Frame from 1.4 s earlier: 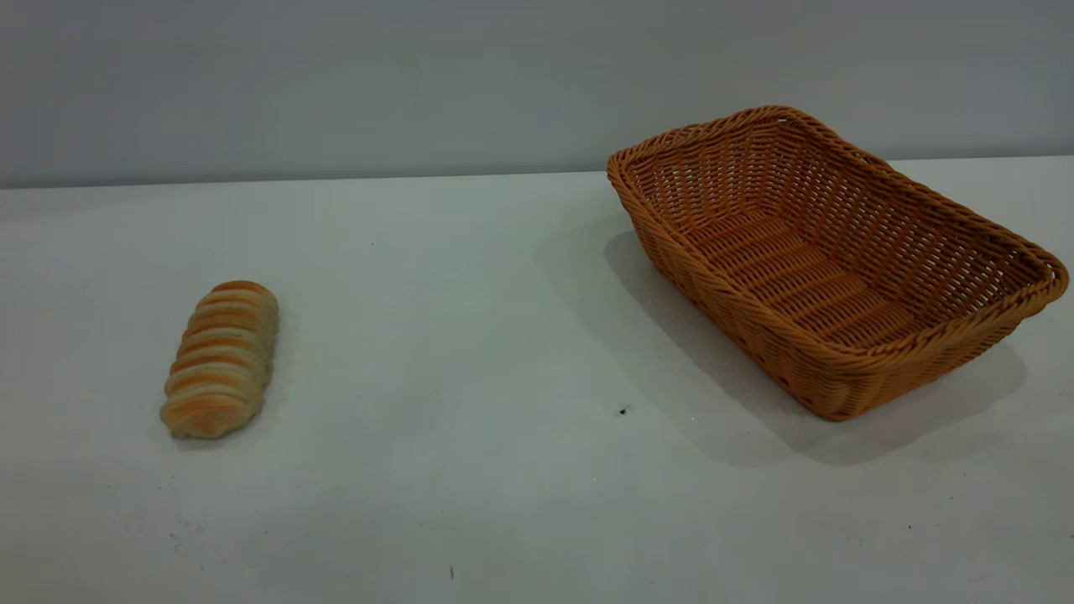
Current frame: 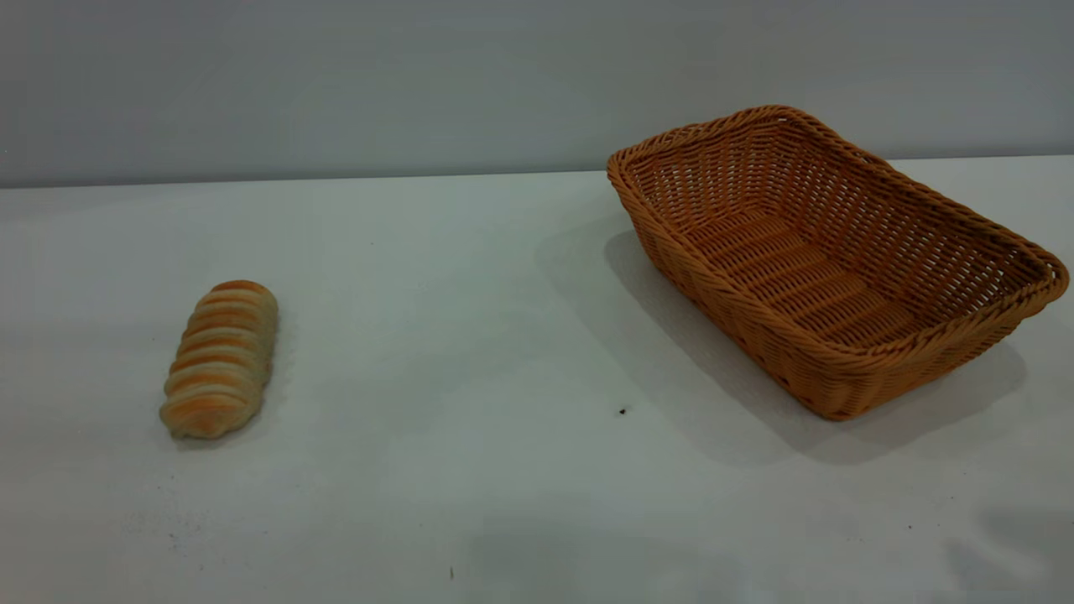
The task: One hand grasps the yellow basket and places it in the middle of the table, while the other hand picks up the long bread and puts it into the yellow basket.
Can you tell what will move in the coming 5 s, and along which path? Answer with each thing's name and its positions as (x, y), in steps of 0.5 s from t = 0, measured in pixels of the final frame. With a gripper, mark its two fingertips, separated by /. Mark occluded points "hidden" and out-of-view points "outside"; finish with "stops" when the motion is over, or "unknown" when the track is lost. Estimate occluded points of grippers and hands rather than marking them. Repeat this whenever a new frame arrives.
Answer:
woven wicker basket: (829, 262) (829, 262) (829, 262) (828, 262) (803, 266) (761, 271) (666, 291) (568, 333) (547, 347) stops
robot's left gripper: outside outside outside outside outside outside outside outside outside outside (3, 281)/(89, 277)
robot's right gripper: outside (960, 227)/(1059, 281) (911, 287)/(1000, 337) (904, 304)/(989, 352) (897, 333)/(975, 377) (924, 344)/(938, 352) (860, 287)/(875, 293) (755, 325)/(769, 329) (719, 325)/(787, 339) (731, 208)/(798, 211) outside

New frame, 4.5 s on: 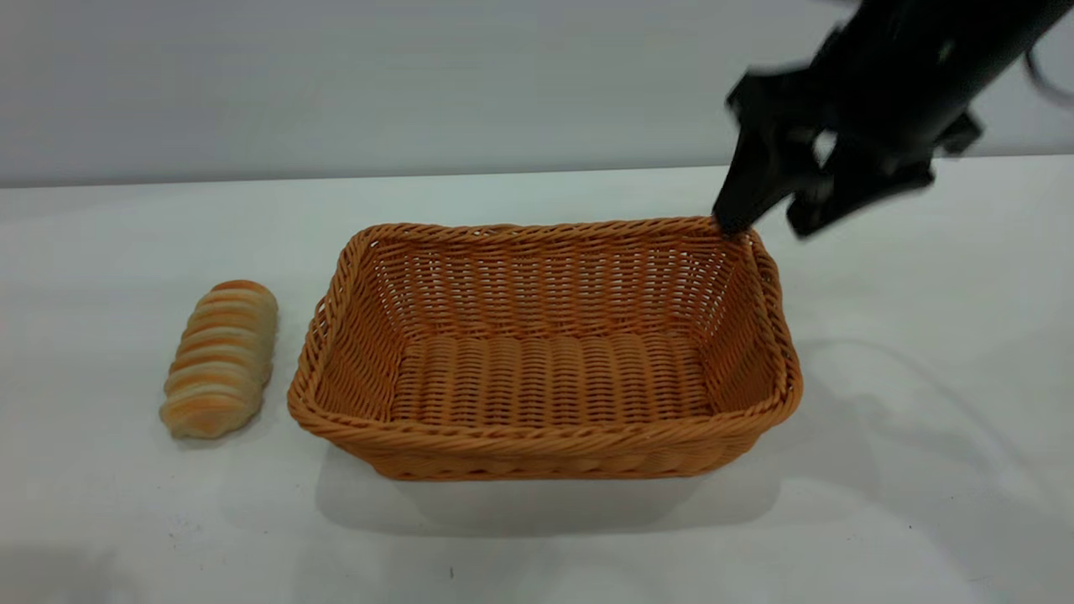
long ridged bread: (221, 361) (221, 361) (221, 361) (221, 361) (221, 361) (234, 346) (234, 313) (274, 248) (421, 233) (484, 271) (483, 320)
robot's left gripper: outside outside/(83, 275) (124, 315)/(194, 312) (116, 336)/(183, 333) (135, 376)/(198, 371) (181, 371)/(232, 360) (208, 363)/(211, 362) (214, 190)/(217, 189) (404, 213)/(407, 213) (444, 276)/(454, 277) (406, 241)/(462, 255)
robot's right gripper: (729, 217)/(797, 220) outside outside outside outside outside outside outside outside outside outside

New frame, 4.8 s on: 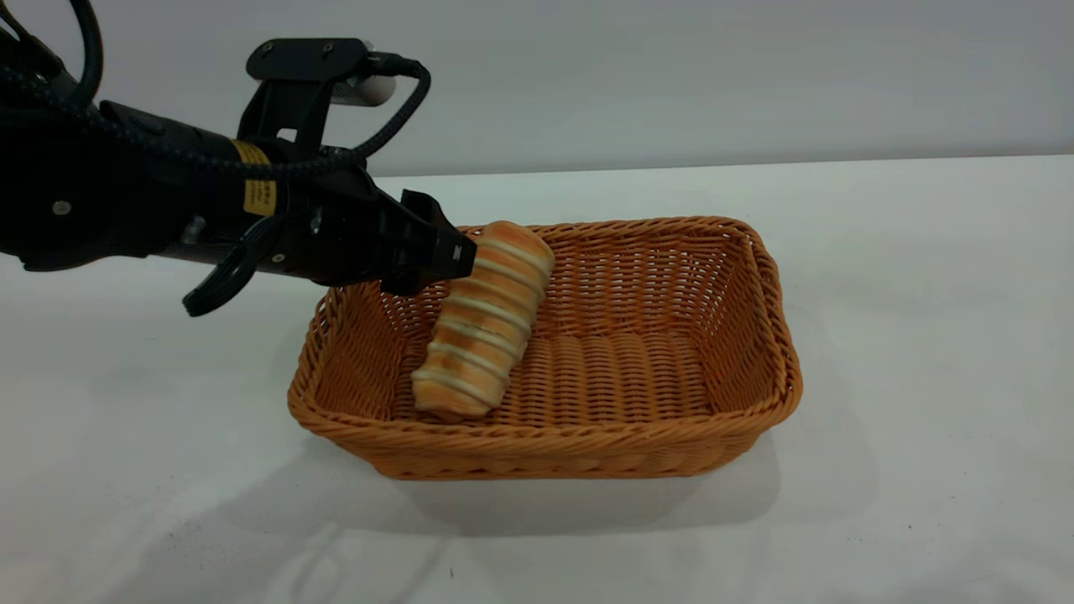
robot's left gripper: (417, 251)/(468, 261) (268, 123)/(328, 147) outside outside outside outside outside outside outside outside outside

